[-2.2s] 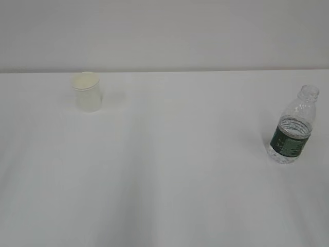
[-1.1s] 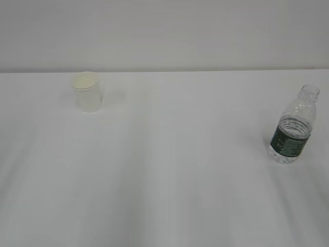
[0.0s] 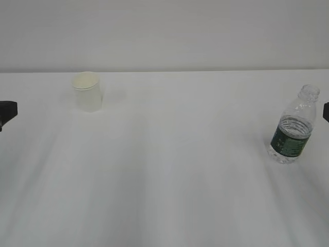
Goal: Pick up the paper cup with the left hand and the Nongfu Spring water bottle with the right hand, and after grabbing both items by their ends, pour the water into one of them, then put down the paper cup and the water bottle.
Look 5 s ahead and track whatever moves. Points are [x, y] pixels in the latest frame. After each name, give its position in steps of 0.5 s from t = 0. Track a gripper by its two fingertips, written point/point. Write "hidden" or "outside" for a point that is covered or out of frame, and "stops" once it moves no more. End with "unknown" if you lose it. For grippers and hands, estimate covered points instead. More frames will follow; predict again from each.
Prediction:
robot's left gripper: outside/[10, 105] outside/[25, 110] outside/[25, 125] [3, 147]/[28, 150] [12, 167]/[35, 172] [17, 177]/[40, 182] [19, 171]/[41, 176] [21, 162]/[44, 168] [29, 154]/[55, 161] [32, 144]/[58, 151] [31, 141]/[58, 147]
robot's right gripper: [327, 110]/outside [326, 108]/outside [308, 127]/outside [299, 152]/outside [306, 163]/outside [315, 159]/outside [303, 166]/outside [291, 179]/[318, 177] [289, 169]/[316, 165] [285, 154]/[314, 150] [280, 155]/[307, 152]

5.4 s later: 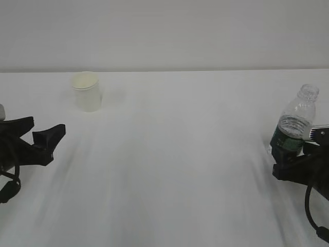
clear water bottle with green label: [293, 126] [289, 124] [287, 122] [283, 119] [282, 118] [281, 117] [281, 117] [281, 117] [280, 116] [282, 110] [291, 96]
robot's left gripper: [35, 123]/[62, 129] [38, 115]/[65, 121] [39, 116]/[65, 123] [39, 116]/[65, 122] [39, 116]/[65, 122] [40, 117]/[66, 123] [41, 117]/[67, 124] stops
robot's right gripper: [275, 151]/[302, 148] [273, 144]/[299, 143] [271, 135]/[297, 134] [266, 133]/[291, 131] [265, 129]/[291, 128] [260, 136]/[289, 134] [256, 126]/[285, 124] [255, 127]/[282, 125] [257, 127]/[281, 125] [258, 124]/[280, 122] [262, 109]/[286, 105]

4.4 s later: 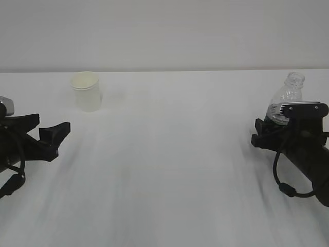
clear water bottle with green label: [280, 113] [289, 99] [298, 85] [305, 73] [304, 74] [303, 75] [302, 75] [302, 76] stops
robot's left gripper: [41, 119]/[67, 126] [41, 119]/[67, 126] [43, 124]/[68, 130] [51, 122]/[76, 128] [62, 114]/[85, 119] [65, 105]/[87, 109] [69, 104]/[90, 109] [74, 100]/[94, 104] [78, 96]/[97, 101] [81, 90]/[100, 93] [82, 86]/[99, 89]
robot's right gripper: [258, 124]/[281, 122] [261, 111]/[284, 108] [270, 98]/[296, 93] [273, 92]/[299, 85] [272, 93]/[298, 85] [272, 93]/[298, 86] stops

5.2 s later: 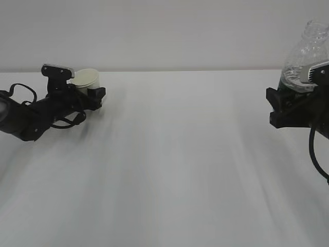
white paper cup: [88, 89] [87, 84] [98, 86] [126, 96] [154, 106] [171, 116] [189, 126] [207, 135] [209, 127] [212, 127] [215, 129]
clear water bottle with green label: [300, 76] [299, 76] [298, 77] [295, 79] [292, 80] [286, 82] [281, 84] [275, 86] [271, 80] [269, 82] [267, 84]
robot's left gripper: [86, 87]/[102, 90] [85, 80]/[100, 85] [95, 82]/[108, 89] [114, 87]/[122, 96] [160, 102]/[167, 114] [190, 116]/[197, 131] [206, 126]/[213, 143] [216, 132]/[223, 150] [217, 123]/[224, 141] [221, 124]/[228, 142] [223, 125]/[230, 143]
robot's right gripper: [270, 93]/[295, 86] [270, 94]/[295, 85] [270, 94]/[295, 85] [267, 97]/[292, 88] [264, 99]/[289, 89] [261, 102]/[285, 91] [257, 106]/[280, 92] [255, 105]/[276, 89] [250, 96]/[268, 77] [251, 100]/[267, 78] [253, 101]/[265, 77]

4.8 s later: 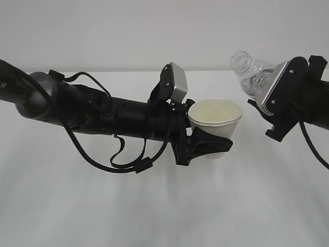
white paper cup: [214, 128] [215, 131] [216, 133] [215, 134] [215, 139] [214, 140] [213, 138] [207, 135] [207, 137] [207, 137] [212, 140]
clear water bottle with green label: [268, 84] [266, 85] [264, 85] [263, 86] [263, 86] [263, 87] [263, 88] [262, 89] [261, 84] stops
robot's left gripper: [222, 125]/[229, 143] [225, 128]/[231, 147] [223, 130]/[229, 149] [222, 130]/[228, 149] [222, 136]/[228, 154] [223, 137]/[228, 156] [223, 134]/[228, 153] [218, 131]/[222, 150] [218, 133]/[221, 152] [218, 134]/[221, 153] [223, 137]/[227, 157]
robot's right gripper: [252, 101]/[266, 77] [254, 101]/[265, 76] [254, 96]/[263, 70] [255, 96]/[262, 69] [257, 94]/[264, 68] [259, 94]/[264, 68] [259, 94]/[264, 68] [259, 94]/[263, 68] [259, 89]/[263, 63] [258, 86]/[261, 59] [258, 86]/[260, 60]

